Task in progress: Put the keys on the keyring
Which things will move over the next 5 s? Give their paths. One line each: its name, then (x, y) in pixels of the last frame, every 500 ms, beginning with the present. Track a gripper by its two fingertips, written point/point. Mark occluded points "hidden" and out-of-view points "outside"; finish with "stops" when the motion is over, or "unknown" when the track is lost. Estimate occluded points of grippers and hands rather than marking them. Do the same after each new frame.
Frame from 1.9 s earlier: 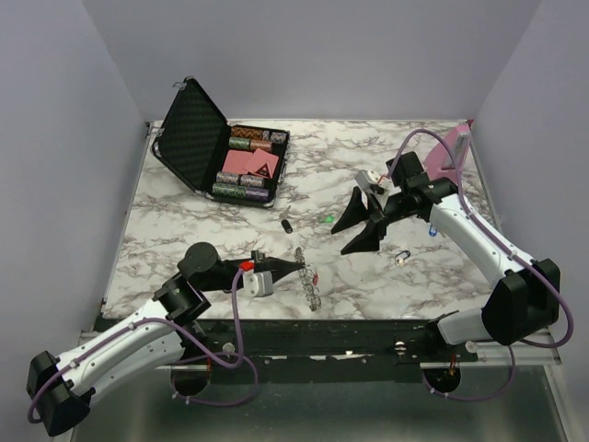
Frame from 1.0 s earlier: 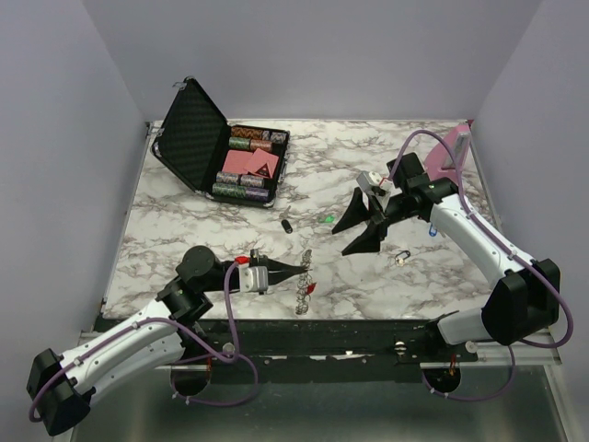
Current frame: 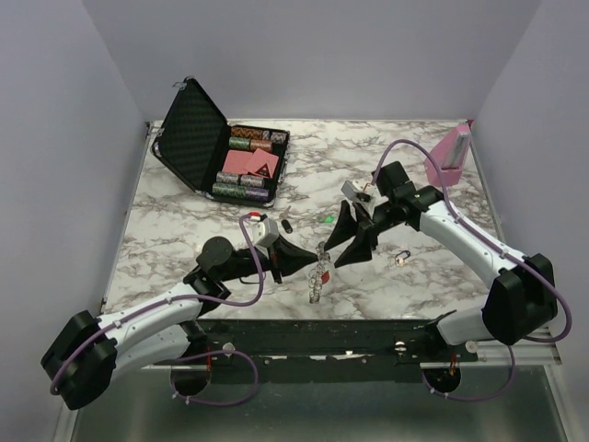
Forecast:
large metal keyring with small rings: (318, 273) (320, 271) (321, 269) (322, 269) (322, 270) (320, 270) (318, 268) (295, 270) (285, 281) stops
key with red tag: (325, 277) (328, 274) (330, 273) (329, 275) (329, 275) (326, 276) (324, 274) (307, 272) (295, 277) (289, 285) (289, 287)
robot's left gripper: (318, 257)/(318, 257) (322, 253)/(322, 253) (322, 252)/(322, 252) (322, 252)/(322, 252) (322, 253)/(322, 253) (321, 252)/(321, 252) (318, 252)/(318, 252) (298, 254)/(298, 254) (286, 265)/(286, 265) (284, 269)/(284, 269) (282, 270)/(282, 270)
robot's right gripper: (334, 264)/(324, 249) (330, 263)/(322, 251) (329, 260)/(323, 252) (329, 260)/(323, 252) (329, 260)/(323, 252) (329, 260)/(323, 252) (331, 263)/(322, 248) (345, 252)/(337, 230) (361, 271)/(354, 246) (396, 256)/(399, 232) (399, 276)/(400, 257)

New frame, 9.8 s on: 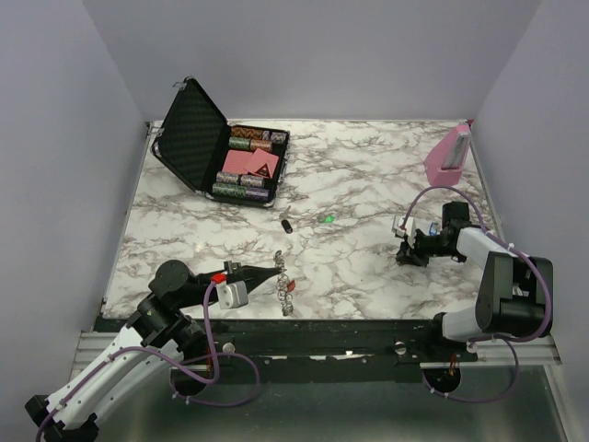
key with black-framed tag: (402, 258) (402, 258) (402, 258) (402, 258) (402, 258) (402, 258) (402, 258) (401, 259) (398, 257) (387, 248) (381, 239)
robot's right gripper: (397, 258)/(398, 255) (397, 258)/(398, 254) (399, 259)/(400, 255) (399, 259)/(400, 256) (399, 259)/(399, 256) (399, 259)/(399, 257) (399, 259)/(399, 257) (399, 258)/(399, 257) (398, 255)/(398, 255) (394, 244)/(394, 244) (387, 233)/(387, 233)

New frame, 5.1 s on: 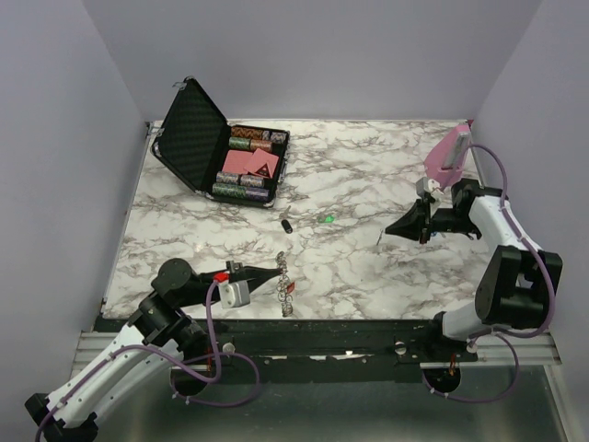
large metal keyring with small rings: (284, 284) (293, 276) (303, 274) (313, 266) (321, 261) (329, 255) (330, 255) (330, 259) (330, 262) stops
key with red tag: (290, 288) (298, 281) (310, 276) (321, 272) (329, 263) (336, 259) (338, 260) (338, 262) (338, 264) stops
key with black-framed tag: (380, 238) (370, 234) (356, 241) (352, 246) (350, 248) (345, 246) (342, 245) (341, 247) (340, 250) stops
robot's left gripper: (284, 272)/(284, 272) (287, 269)/(287, 269) (304, 262)/(304, 262) (316, 257)/(316, 257) (323, 243)/(323, 243) (331, 238)/(331, 238) (332, 238)/(332, 238) (331, 245)/(331, 245) stops
robot's right gripper: (386, 230)/(386, 230) (386, 221)/(386, 221) (363, 231)/(363, 231) (357, 242)/(357, 242) (355, 241)/(355, 241) (348, 239)/(348, 239) (347, 239)/(347, 239) (346, 238)/(346, 238) (345, 242)/(345, 242) stops

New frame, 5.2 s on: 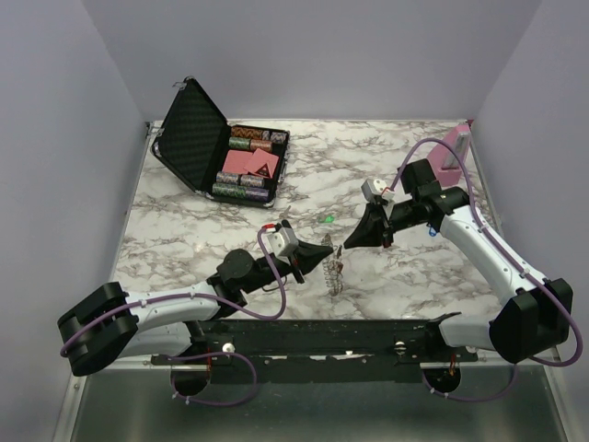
robot's left gripper: (334, 249)/(334, 249) (334, 249)/(334, 249) (334, 249)/(334, 249) (332, 249)/(332, 249) (332, 249)/(332, 249) (332, 249)/(332, 249) (332, 249)/(332, 249) (322, 260)/(322, 260) (324, 252)/(324, 252) (330, 249)/(330, 249) (333, 248)/(333, 248)
robot's right gripper: (344, 245)/(344, 245) (343, 245)/(343, 245) (343, 245)/(343, 245) (343, 245)/(343, 245) (342, 245)/(342, 245) (341, 244)/(341, 244) (341, 246)/(341, 246) (347, 261)/(347, 261) (350, 251)/(350, 251) (352, 245)/(352, 245) (351, 243)/(351, 243)

